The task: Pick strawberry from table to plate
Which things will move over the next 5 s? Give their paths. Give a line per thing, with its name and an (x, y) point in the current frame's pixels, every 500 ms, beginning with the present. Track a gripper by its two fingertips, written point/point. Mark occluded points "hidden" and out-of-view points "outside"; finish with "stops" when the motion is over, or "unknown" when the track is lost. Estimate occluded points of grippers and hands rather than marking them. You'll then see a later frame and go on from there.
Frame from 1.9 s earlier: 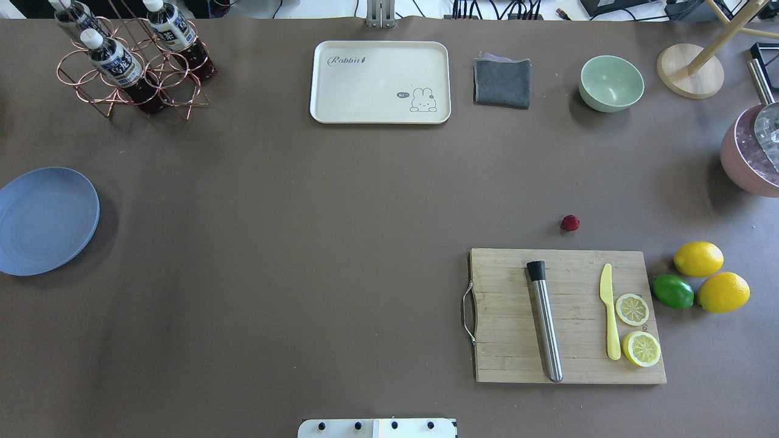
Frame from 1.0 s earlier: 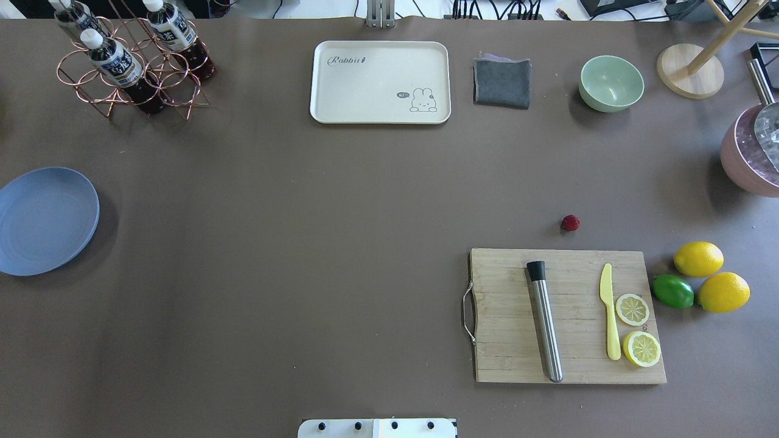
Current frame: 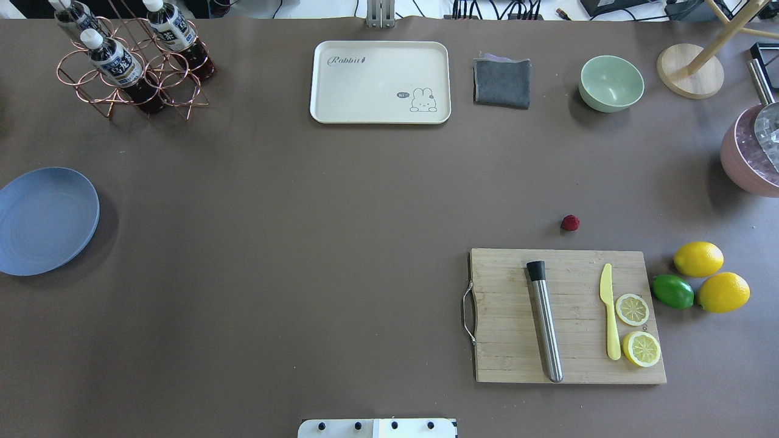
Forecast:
blue plate: (40, 221) (40, 221) (40, 221) (40, 221) (40, 221) (40, 221) (57, 214) (93, 197) (130, 181) (231, 197) (321, 214)
robot's left gripper: outside outside outside outside outside outside/(13, 208) outside/(2, 209) (12, 200)/(14, 200) (70, 181)/(72, 181) (176, 204)/(178, 203) (260, 225)/(262, 225)
robot's right gripper: outside outside outside outside outside outside outside outside (749, 157)/outside (643, 180)/(685, 178) (582, 206)/(623, 202)

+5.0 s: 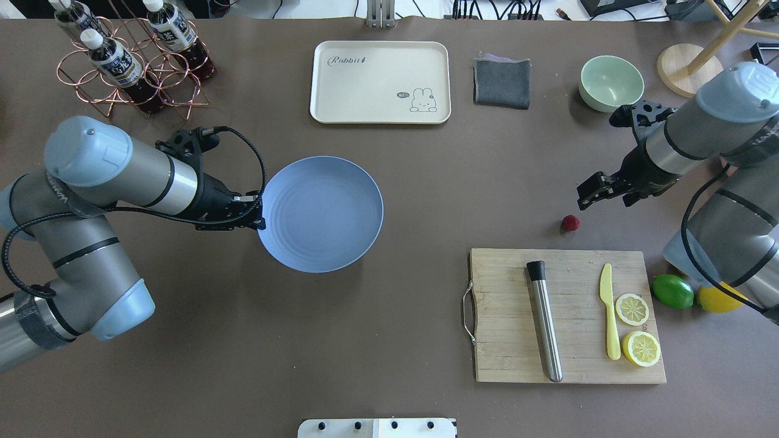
blue plate: (320, 214) (341, 225) (348, 236) (349, 242) stops
red strawberry: (570, 223) (570, 223) (570, 223) (567, 221) (552, 217) (480, 203) (407, 223) (369, 245) (361, 248) stops
robot's left gripper: (259, 225)/(261, 225) (281, 235)/(283, 234) (288, 247)/(290, 246) (290, 253)/(294, 252) (284, 248)/(299, 244) (209, 198)/(241, 189) (103, 167)/(138, 164) (40, 152)/(80, 153) (30, 153)/(72, 154) stops
robot's right gripper: (582, 205)/(624, 202) (566, 225)/(605, 219) (557, 227)/(592, 221) (564, 227)/(578, 225) (546, 218)/(560, 216) (473, 198)/(489, 198) (392, 223)/(408, 225) (359, 251)/(375, 252) (351, 252)/(367, 253) (348, 250)/(372, 252) (341, 223)/(387, 228)

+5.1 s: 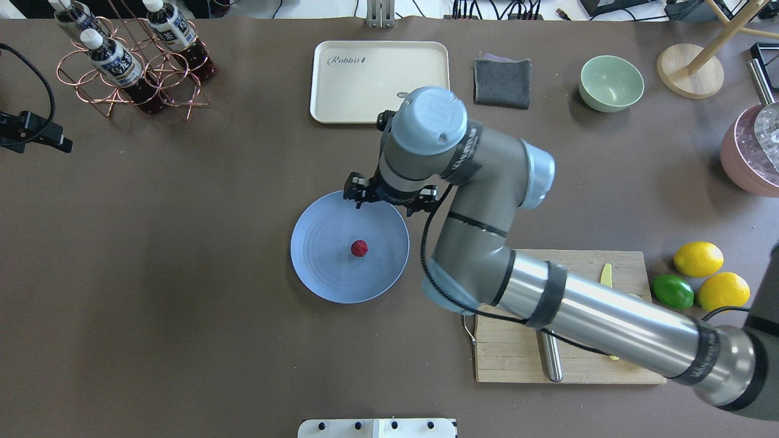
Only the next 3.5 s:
robot's left gripper: (22, 146)/(66, 147) outside outside outside outside stops
robot's right gripper: (362, 206)/(408, 213) (543, 150)/(589, 152) (742, 152)/outside outside outside stops

